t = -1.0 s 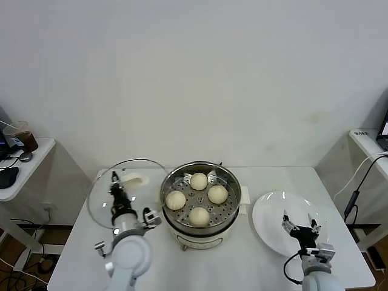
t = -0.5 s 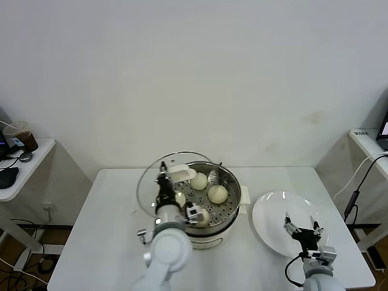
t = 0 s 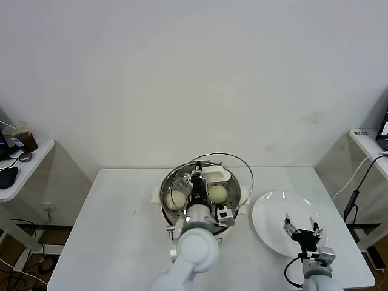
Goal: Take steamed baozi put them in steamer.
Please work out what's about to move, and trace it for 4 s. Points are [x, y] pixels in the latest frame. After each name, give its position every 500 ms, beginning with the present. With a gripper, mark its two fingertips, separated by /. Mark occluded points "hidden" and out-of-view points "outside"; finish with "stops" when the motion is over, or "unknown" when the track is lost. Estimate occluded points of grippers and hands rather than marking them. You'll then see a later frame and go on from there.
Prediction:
glass lid with white handle: [212, 187] [205, 189] [199, 191] stops
robot's left gripper: [199, 162]/[199, 164] [197, 164]/[198, 166] [193, 166]/[193, 168] [192, 168]/[193, 170] [194, 169]/[194, 171] [193, 170]/[193, 173] [193, 171]/[194, 183] [176, 168]/[182, 186] [128, 176]/[150, 192]
robot's right gripper: [314, 217]/[290, 213] [312, 218]/[289, 213] [308, 218]/[285, 214] [306, 218]/[283, 214] [307, 219]/[284, 214] [306, 219]/[283, 214] [307, 220]/[284, 215] [306, 219]/[283, 215] [291, 214]/[267, 214]

